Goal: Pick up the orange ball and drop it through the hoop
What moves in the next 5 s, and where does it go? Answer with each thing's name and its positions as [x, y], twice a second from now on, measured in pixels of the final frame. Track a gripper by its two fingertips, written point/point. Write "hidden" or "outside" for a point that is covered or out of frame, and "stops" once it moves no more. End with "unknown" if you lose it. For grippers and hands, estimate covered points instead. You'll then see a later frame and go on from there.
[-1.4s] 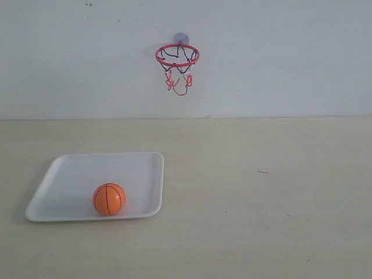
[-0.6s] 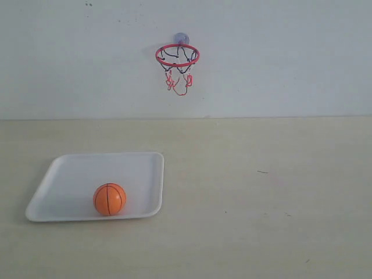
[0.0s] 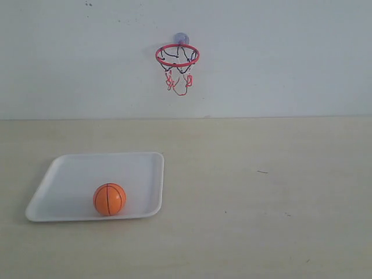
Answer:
small orange basketball: [109, 199] [109, 199] [109, 199] [109, 199] [109, 199] [109, 199] [109, 199] [111, 199] [114, 199] [116, 199] [100, 176]
robot's left gripper: outside outside outside outside [3, 125]/[6, 125] [81, 135]/[83, 135] [104, 157]/[108, 158] [85, 168]/[123, 178] [91, 197]/[129, 206] [103, 200]/[130, 205] [103, 179]/[131, 183]

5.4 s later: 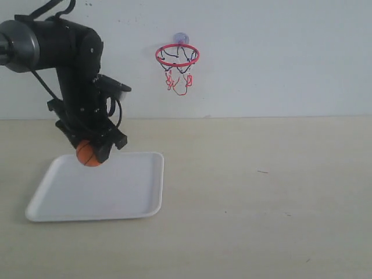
small orange basketball: [90, 153] [117, 97] [137, 49] [137, 32] [144, 23] [160, 17] [166, 6] [166, 33] [167, 32] [169, 35] [174, 59]
robot's left gripper: [80, 147]/[103, 161] [132, 65]/[158, 68] [116, 38]/[142, 38] [137, 33]/[157, 24] [139, 27]/[153, 14] [154, 21]/[171, 11] [159, 9]/outside [165, 42]/[171, 21] [166, 36]/[174, 17] [166, 39]/[176, 22] [166, 39]/[176, 21]

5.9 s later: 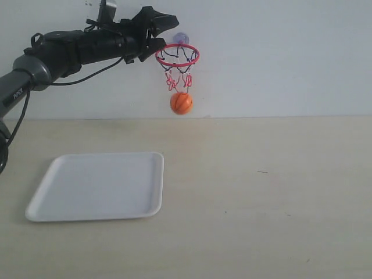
small orange basketball: [181, 103] [172, 118] [167, 127] [178, 119] [177, 117] [166, 121] [154, 125] [145, 129] [147, 127] stops
robot's left gripper: [167, 41]/[178, 21] [152, 25]/[153, 24] [139, 53]/[141, 53] [138, 125]/[139, 124] [129, 183]/[131, 181] [87, 159]/[88, 161] outside outside outside stops

